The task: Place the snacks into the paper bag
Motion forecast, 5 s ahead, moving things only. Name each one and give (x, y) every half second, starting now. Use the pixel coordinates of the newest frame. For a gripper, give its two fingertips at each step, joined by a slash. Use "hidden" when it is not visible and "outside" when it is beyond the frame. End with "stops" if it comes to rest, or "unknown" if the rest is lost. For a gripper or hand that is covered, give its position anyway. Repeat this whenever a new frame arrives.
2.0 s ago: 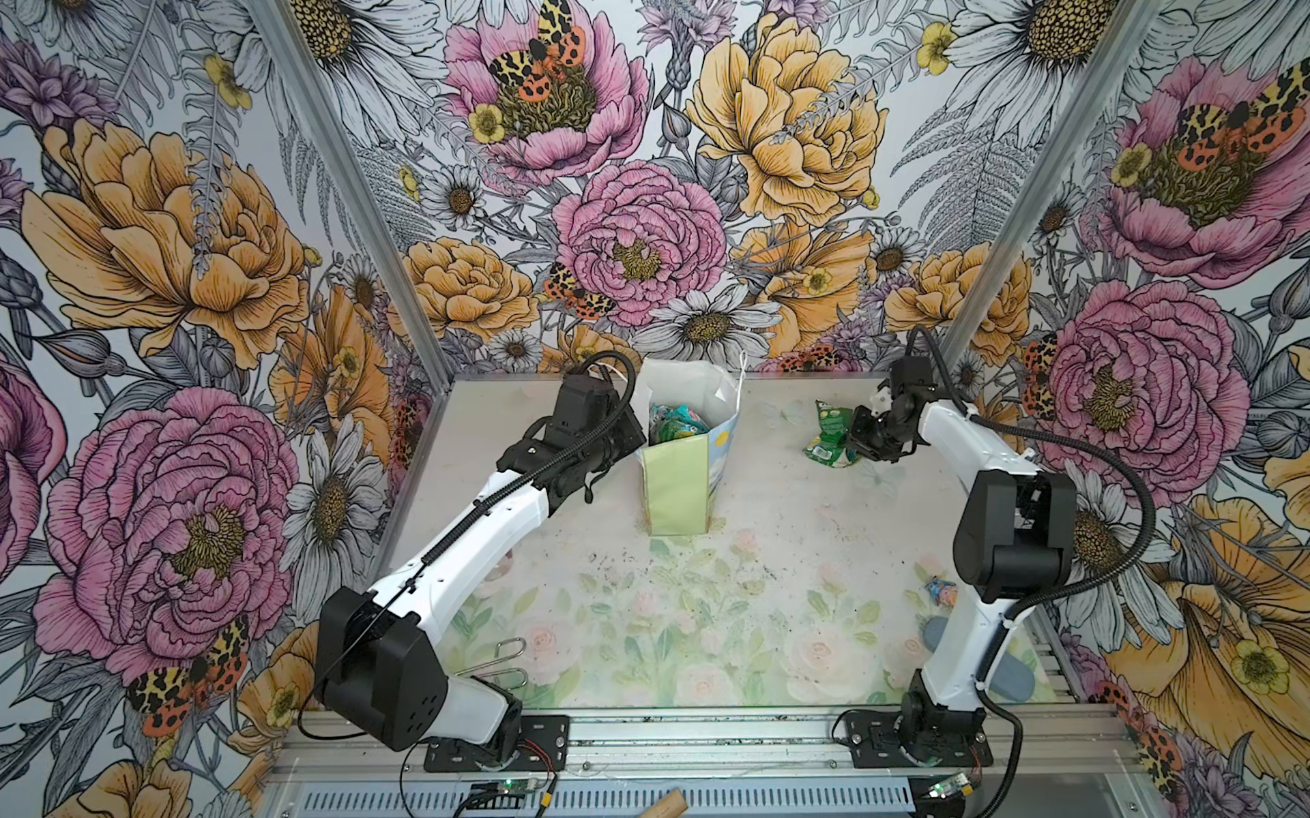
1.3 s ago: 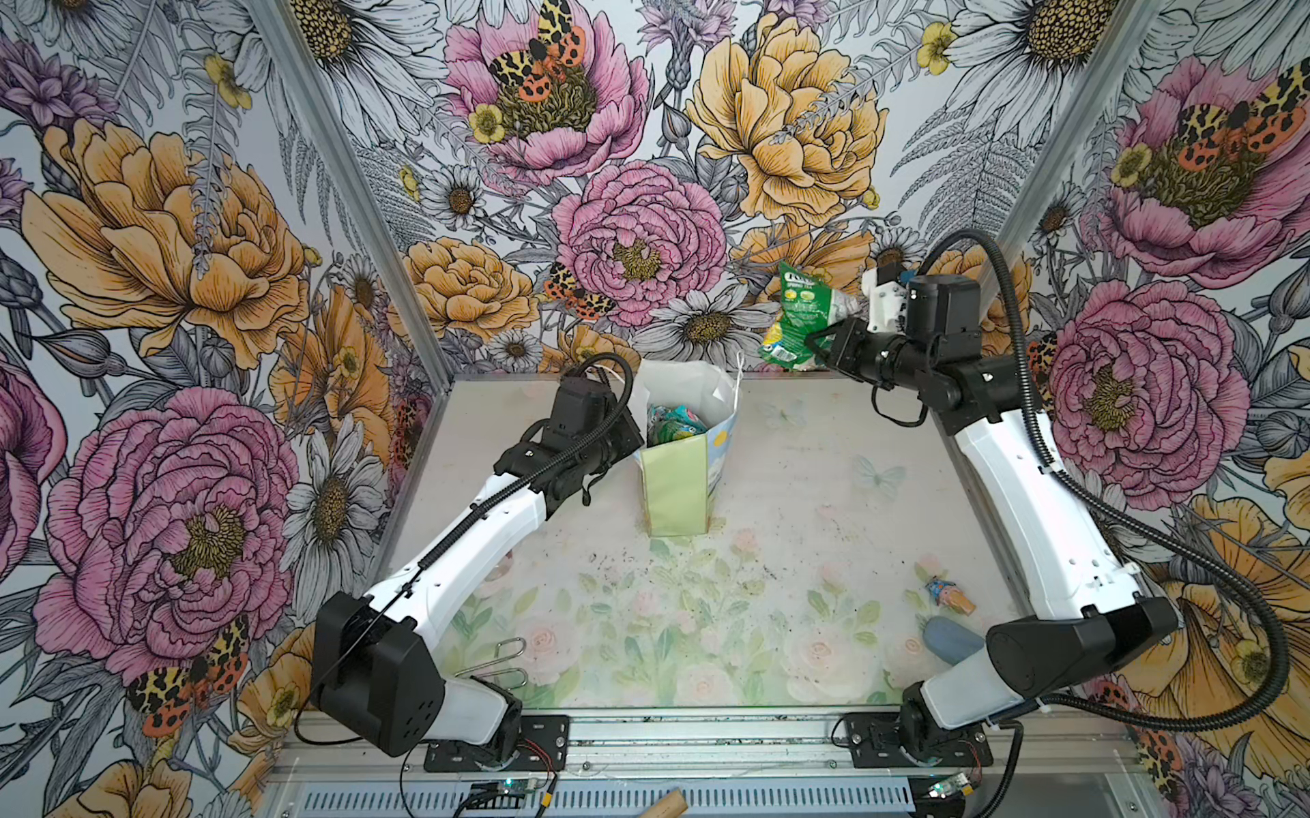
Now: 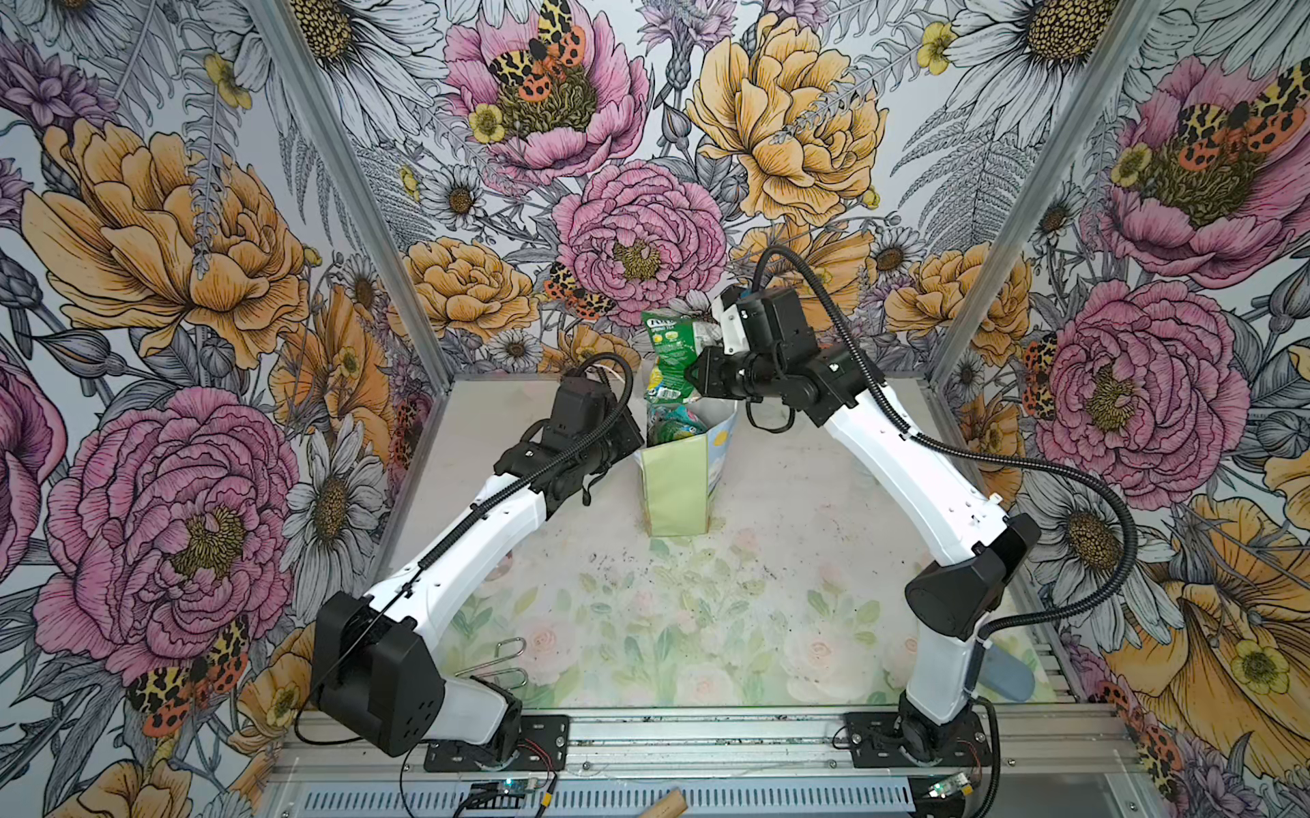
green snack packet: (671, 362) (673, 389) (672, 401) (671, 406) stops
robot's right gripper: (689, 372)/(700, 373) (692, 391)/(703, 391) (690, 407)/(702, 407) (692, 410)/(703, 410) (691, 411)/(702, 411) (687, 409)/(698, 409) (683, 399)/(704, 399) (684, 388)/(707, 389) (689, 376)/(705, 377) (683, 395)/(691, 396) (681, 403)/(690, 403)

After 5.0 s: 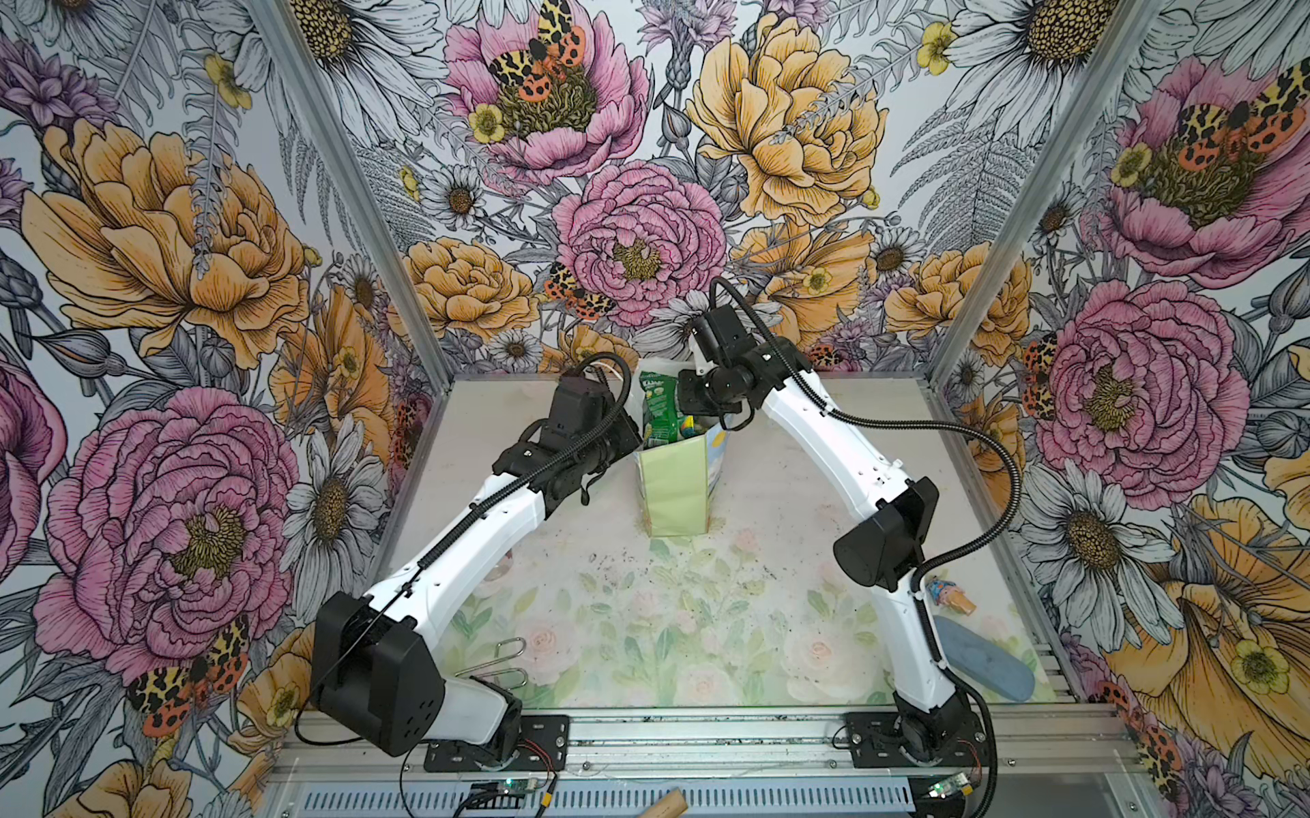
robot's left gripper: (632, 430)/(638, 427) (624, 422)/(650, 408) (574, 412)/(607, 397) (551, 427)/(601, 409) (547, 430)/(598, 410) (536, 425)/(587, 405) (518, 415)/(573, 399) (499, 431)/(560, 423) (464, 457)/(525, 446) (477, 492)/(530, 484) (485, 486)/(536, 479)
robot's right gripper: (681, 403)/(690, 403) (679, 386)/(692, 386) (678, 380)/(692, 380) (667, 396)/(680, 396) (665, 401)/(679, 401) (675, 362)/(696, 361) (760, 377)/(792, 366) (870, 426)/(911, 426) (850, 483)/(890, 483) (856, 476)/(899, 480) (858, 472)/(907, 479)

